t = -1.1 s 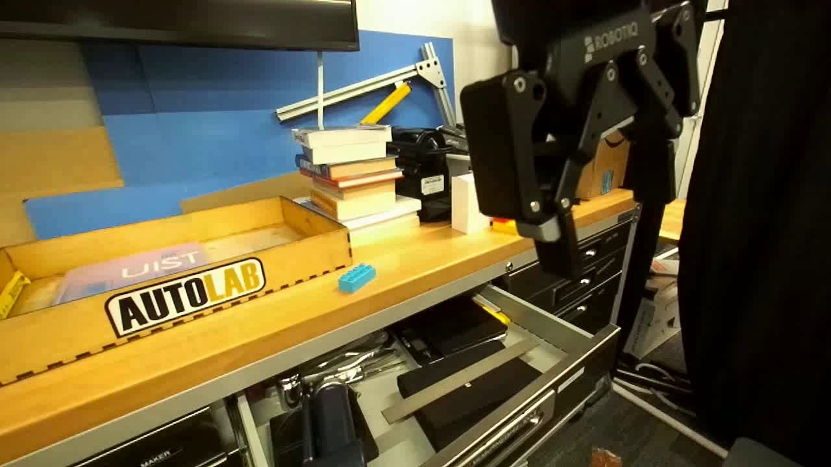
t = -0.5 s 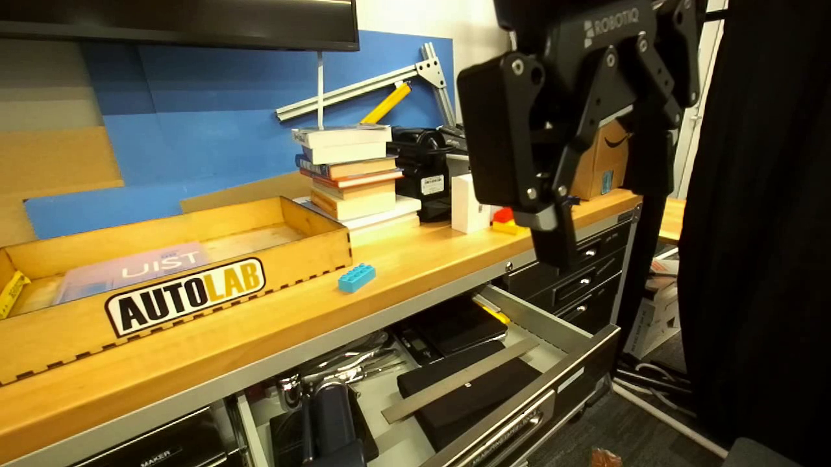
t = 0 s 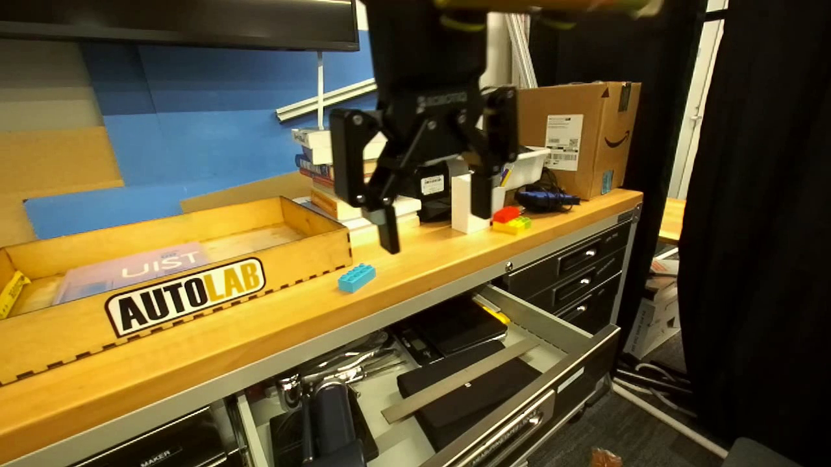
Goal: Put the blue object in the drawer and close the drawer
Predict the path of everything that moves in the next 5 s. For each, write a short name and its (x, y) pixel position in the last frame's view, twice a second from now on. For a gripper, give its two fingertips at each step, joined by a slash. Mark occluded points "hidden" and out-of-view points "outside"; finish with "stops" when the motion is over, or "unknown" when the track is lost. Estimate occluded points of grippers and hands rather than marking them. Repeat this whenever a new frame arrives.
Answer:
blue toy brick: (357, 278) (357, 278) (357, 278) (357, 278) (357, 276) (358, 274) (358, 274) (357, 275) (369, 283) (416, 319) (442, 371)
gripper: (482, 213)/(399, 245) (389, 247)/(327, 267) (378, 251)/(327, 263) (378, 260)/(329, 270) (376, 266)/(328, 276) (380, 265)/(332, 275) (389, 267)/(341, 275) (379, 274)/(340, 281) (389, 279)/(349, 288) (440, 314)/(396, 325) (472, 364)/(424, 369)

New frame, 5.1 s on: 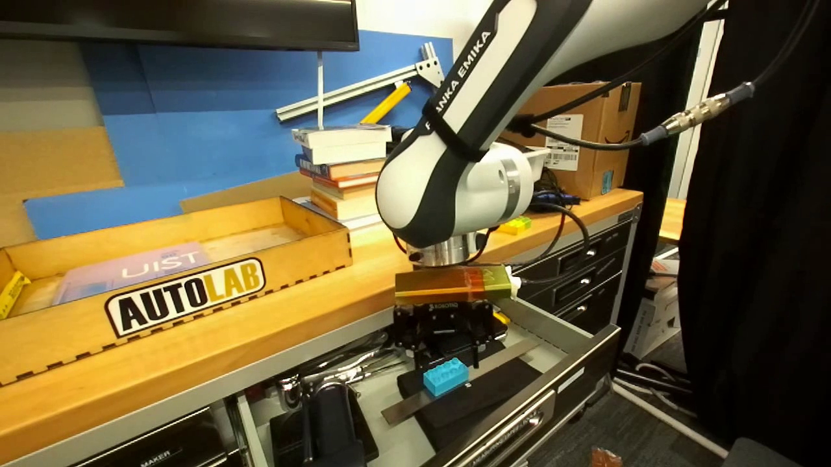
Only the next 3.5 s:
blue toy brick: (445, 377) (445, 377) (445, 377) (445, 377) (427, 360) (407, 341) hidden hidden
black metal drawer with silver handle: (435, 393) (435, 393) (435, 393) (435, 393) (415, 381) (393, 368) (362, 346) (350, 337)
gripper: (473, 365)/(422, 370) (513, 378)/(451, 386) (593, 410)/(519, 423) (578, 437)/(534, 446) (514, 431)/(512, 431) (466, 392)/(466, 392) (406, 372)/(406, 372) (383, 369)/(383, 369)

